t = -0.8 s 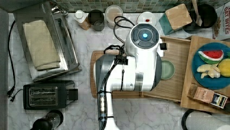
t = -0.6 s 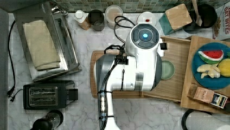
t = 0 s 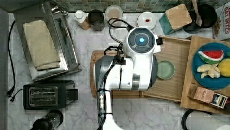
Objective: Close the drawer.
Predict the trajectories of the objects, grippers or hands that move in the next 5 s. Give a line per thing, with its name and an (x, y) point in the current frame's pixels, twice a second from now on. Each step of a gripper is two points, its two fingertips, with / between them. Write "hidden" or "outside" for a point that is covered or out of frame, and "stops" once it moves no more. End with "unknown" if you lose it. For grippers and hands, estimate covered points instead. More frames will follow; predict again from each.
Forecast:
wooden drawer with black handle: (165, 68) (165, 68) (165, 68) (165, 68) (165, 68) (167, 68) (172, 69) (180, 70) (196, 73) (203, 74) (204, 74)
small green bowl: (165, 70) (165, 70) (165, 70) (165, 70) (165, 70) (166, 70) (172, 71) (179, 72) hidden hidden hidden
gripper: (133, 56)/(130, 54) (128, 55)/(125, 54) (124, 58)/(122, 58) (120, 57)/(117, 57) (125, 60)/(123, 60) (133, 62)/(130, 62) (139, 63)/(137, 62) (149, 64)/(147, 64) (166, 67)/(163, 67) (174, 68)/(171, 68) (174, 68)/(171, 68)

